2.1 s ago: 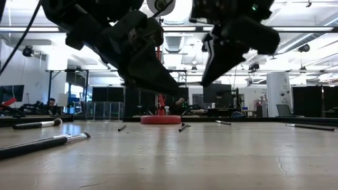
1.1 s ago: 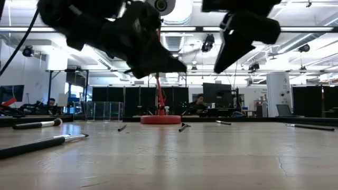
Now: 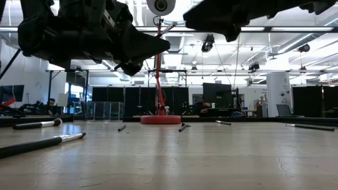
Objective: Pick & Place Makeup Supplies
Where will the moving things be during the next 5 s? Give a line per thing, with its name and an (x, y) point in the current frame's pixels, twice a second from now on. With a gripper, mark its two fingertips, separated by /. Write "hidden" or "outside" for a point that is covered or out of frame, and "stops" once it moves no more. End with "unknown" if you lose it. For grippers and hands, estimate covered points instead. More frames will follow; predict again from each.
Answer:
slim black makeup brush: (146, 46) (146, 44) (147, 43) (148, 54) (153, 60) (139, 62) (120, 63) (105, 71) (94, 80) (94, 88) (94, 96)
robot's left gripper: (166, 45)/(166, 45) (168, 43)/(168, 43) (170, 41)/(170, 41) (170, 45)/(169, 40) (176, 51)/(175, 45) (179, 52)/(179, 52) (137, 55)/(137, 55) (103, 64)/(104, 64) (97, 72)/(98, 72) (94, 78)/(94, 78) (95, 82)/(95, 82)
robot's right gripper: (183, 19)/(185, 26) (176, 14)/(178, 22) (176, 17)/(176, 18) (178, 26)/(178, 26) (178, 30)/(178, 30) (180, 34)/(180, 34) (189, 32)/(190, 34) (194, 45)/(194, 45) (194, 43)/(194, 44) (196, 40)/(196, 40) (197, 38)/(197, 38)

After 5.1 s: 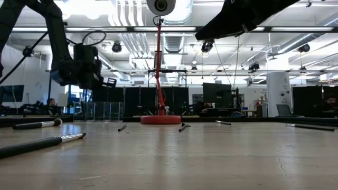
slim black makeup brush: (93, 97) (92, 106) stops
slim black makeup brush: (31, 144) (31, 144) (31, 144) (31, 144) (31, 144) (31, 144) (31, 144) (31, 144) (29, 142) (29, 129) (51, 97)
robot's left gripper: (95, 83)/(96, 84) (94, 84)/(95, 84) (101, 70)/(101, 70) (120, 69)/(120, 69) (98, 82)/(98, 82) (72, 91)/(71, 90) (63, 107)/(67, 106) (57, 124)/(62, 124) (55, 135)/(60, 135) (50, 136)/(50, 136) (96, 62)/(96, 62)
robot's right gripper: (197, 38)/(197, 38) (197, 37)/(197, 37) (196, 38)/(197, 39) (202, 52)/(202, 52) (211, 57)/(212, 57) (222, 61)/(222, 61) (235, 53)/(234, 53) stops

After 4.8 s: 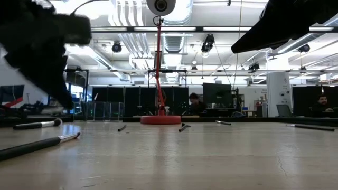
slim black makeup brush: (34, 112) (76, 76) (107, 73) (96, 77) (90, 83) (90, 96) (88, 107) stops
robot's left gripper: (70, 104)/(70, 104) (108, 29)/(108, 29) (120, 59)/(120, 59) (95, 62)/(95, 62) (92, 73)/(92, 73) (92, 80)/(93, 80) (91, 77)/(92, 77) (94, 82)/(94, 82) (92, 86)/(92, 86) (91, 81)/(94, 81) (99, 65)/(100, 65)

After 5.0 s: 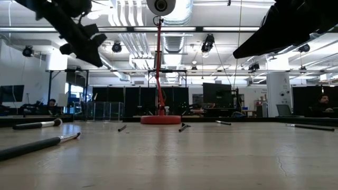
fluffy-headed makeup brush: hidden hidden hidden hidden hidden hidden hidden (61, 92) (97, 83) (105, 83) (103, 94)
robot's left gripper: (99, 65)/(100, 65) (89, 74)/(89, 74) (36, 88)/(36, 88) outside outside outside outside (98, 73)/(98, 72) (118, 69)/(119, 69) (105, 74)/(107, 74) (104, 88)/(106, 88)

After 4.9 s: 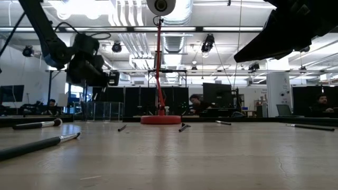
fluffy-headed makeup brush: (103, 92) (101, 101) (100, 104) (98, 108) stops
robot's left gripper: (104, 85)/(106, 85) (102, 91)/(104, 91) (101, 91)/(105, 91) (112, 79)/(113, 78) (112, 80)/(112, 80) (108, 85)/(108, 85) (108, 89)/(108, 89) stops
robot's right gripper: (236, 60)/(236, 60) (235, 59)/(235, 59) (235, 58)/(235, 59) (230, 64)/(230, 64) (228, 89)/(228, 89) (226, 105)/(227, 105) (225, 109)/(225, 109) (226, 110)/(230, 110) (218, 114)/(224, 115) (214, 114)/(219, 115) (214, 116)/(221, 116)

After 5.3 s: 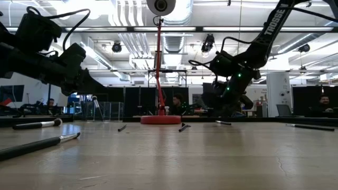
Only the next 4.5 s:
black and silver eyeshadow brush: (223, 122) (223, 122) (223, 122) (223, 123) (230, 117) (226, 100) (218, 84) (202, 65) (174, 41) (164, 30)
robot's left gripper: (107, 91)/(107, 91) (107, 91)/(107, 91) (107, 91)/(107, 91) (107, 91)/(107, 91) (107, 91)/(107, 91) (107, 91)/(107, 91) (113, 83)/(113, 83) (132, 40)/(132, 40) (157, 32)/(155, 26) (159, 23)/(157, 15)
robot's right gripper: (214, 119)/(221, 119) (216, 120)/(223, 120) (212, 122)/(218, 122) (215, 124)/(217, 124) (219, 116)/(219, 116) (211, 90)/(212, 90) (207, 60)/(207, 60) (194, 43)/(194, 43) (167, 13)/(167, 14) outside

